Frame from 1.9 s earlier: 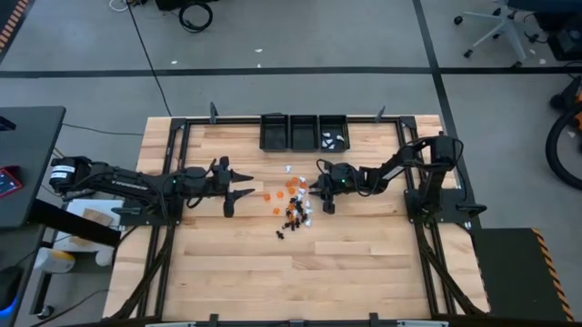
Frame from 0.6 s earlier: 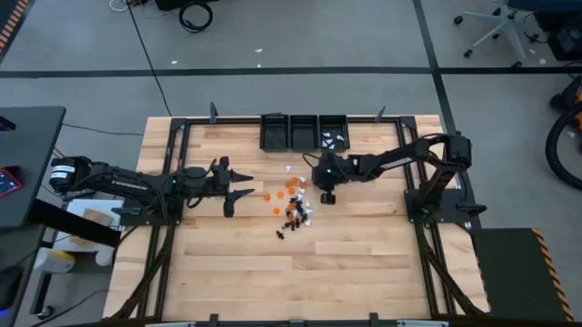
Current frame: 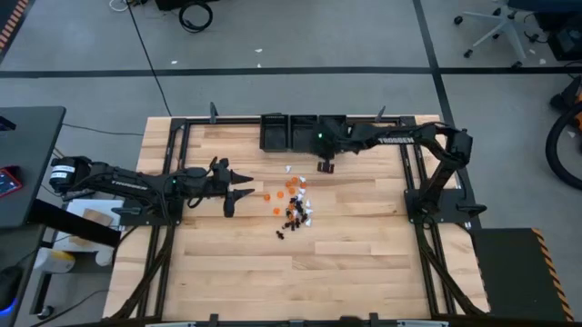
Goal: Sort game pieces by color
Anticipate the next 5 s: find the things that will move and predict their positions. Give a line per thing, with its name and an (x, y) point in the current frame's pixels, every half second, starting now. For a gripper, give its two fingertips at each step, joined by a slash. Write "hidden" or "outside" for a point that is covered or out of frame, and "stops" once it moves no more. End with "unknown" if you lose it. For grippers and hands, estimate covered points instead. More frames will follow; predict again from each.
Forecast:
white game piece: (308, 211) (308, 211) (308, 211) (308, 211) (308, 211) (308, 211) hidden hidden hidden (319, 215) (319, 215)
black game piece: (299, 209) (299, 209) (299, 209) (299, 209) (299, 209) (299, 209) (299, 208) (298, 207) (296, 198) (294, 185) hidden
robot's right gripper: (319, 150)/(319, 147) (327, 133)/(329, 130) (321, 138)/(324, 132) (297, 170)/(299, 162) (303, 182)/(306, 173) (301, 207)/(301, 196) (296, 213)/(296, 201) (298, 213)/(298, 203) (298, 206)/(298, 203) (292, 167)/(293, 165) (301, 136)/(302, 134)

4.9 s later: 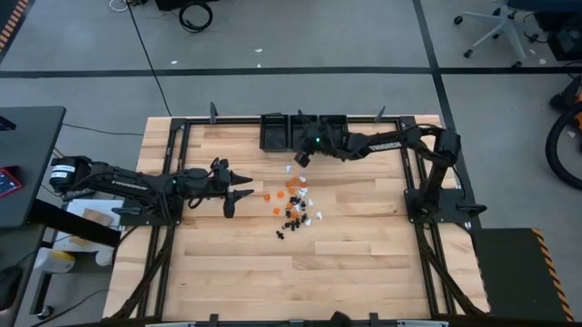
robot's right gripper: (300, 139)/(301, 137) (301, 134)/(304, 130) (300, 145)/(302, 139) (302, 190)/(302, 183) (302, 210)/(302, 197) (311, 221)/(310, 207) (317, 222)/(317, 210) (324, 218)/(325, 208) (320, 219)/(321, 209) (315, 219)/(316, 209) (315, 218)/(315, 211)

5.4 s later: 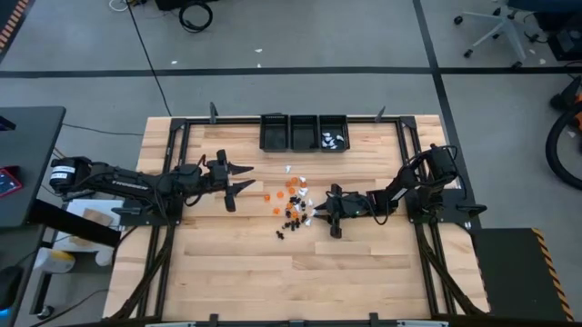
white game piece: (310, 202) (310, 202) (310, 202) (310, 200) (309, 198) (308, 194) (308, 193) (308, 194) (308, 194) (315, 186) (325, 161)
robot's right gripper: (314, 217)/(315, 210) (314, 216)/(314, 211) (314, 214)/(314, 210) (312, 207)/(312, 205) (311, 207)/(311, 203) (311, 207)/(312, 197) (312, 199)/(314, 189) (307, 200)/(308, 190) (308, 198)/(308, 195) (312, 193)/(312, 189) (321, 164)/(323, 160)

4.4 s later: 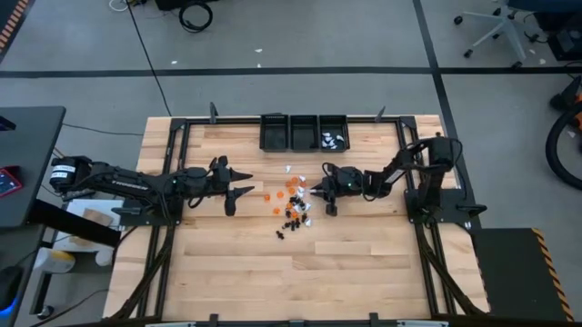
white game piece: (313, 191) (323, 166) (334, 141) (330, 144) stops
robot's right gripper: (311, 194)/(311, 191) (318, 172)/(319, 168) (331, 143)/(334, 140) (331, 141)/(334, 138) (320, 149)/(324, 143) (310, 187)/(311, 179) (304, 193)/(305, 183) (302, 188)/(304, 178) (300, 191)/(301, 182) (303, 192)/(303, 186) (311, 187)/(312, 181)

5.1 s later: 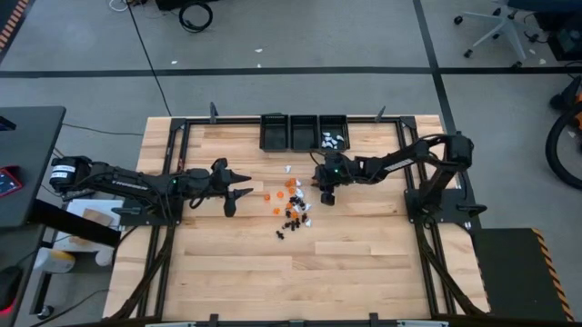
orange game piece: (315, 181) (306, 169) hidden hidden hidden hidden hidden hidden (271, 136) stops
robot's left gripper: (251, 180)/(253, 189) (252, 179)/(254, 188) (252, 179)/(254, 188) (252, 180)/(254, 189) (248, 162)/(252, 171) (237, 140)/(243, 148) (236, 144)/(242, 151) (236, 146)/(241, 153) (236, 144)/(242, 151) (237, 137)/(243, 144) (236, 133)/(242, 140)
robot's right gripper: (312, 186)/(312, 180) (302, 172)/(303, 166) (296, 141)/(299, 136) (292, 138)/(294, 133) (281, 132)/(283, 126) (267, 130)/(268, 124) (267, 140)/(269, 135) (266, 140)/(268, 135) (268, 139)/(269, 134) (266, 136)/(266, 130) (272, 141)/(272, 136)

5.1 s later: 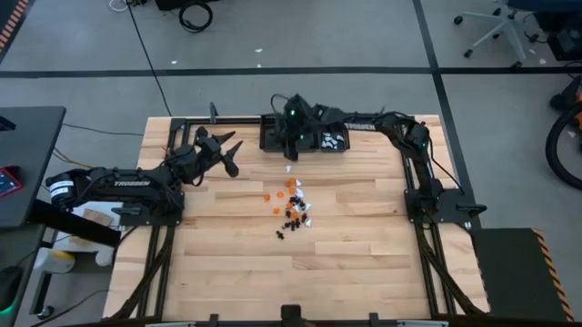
robot's left gripper: (236, 134)/(243, 141) (241, 142)/(247, 149) (244, 153)/(249, 160) (243, 154)/(248, 162) (244, 157)/(249, 165) stops
robot's right gripper: (273, 150)/(273, 144) (289, 181)/(288, 175) (293, 208)/(291, 200) (292, 229)/(290, 221) (294, 232)/(291, 225) (293, 225)/(292, 223) (294, 215)/(294, 215) (294, 178)/(294, 177) (299, 136)/(299, 136) (300, 136)/(301, 134) (290, 160)/(290, 156)

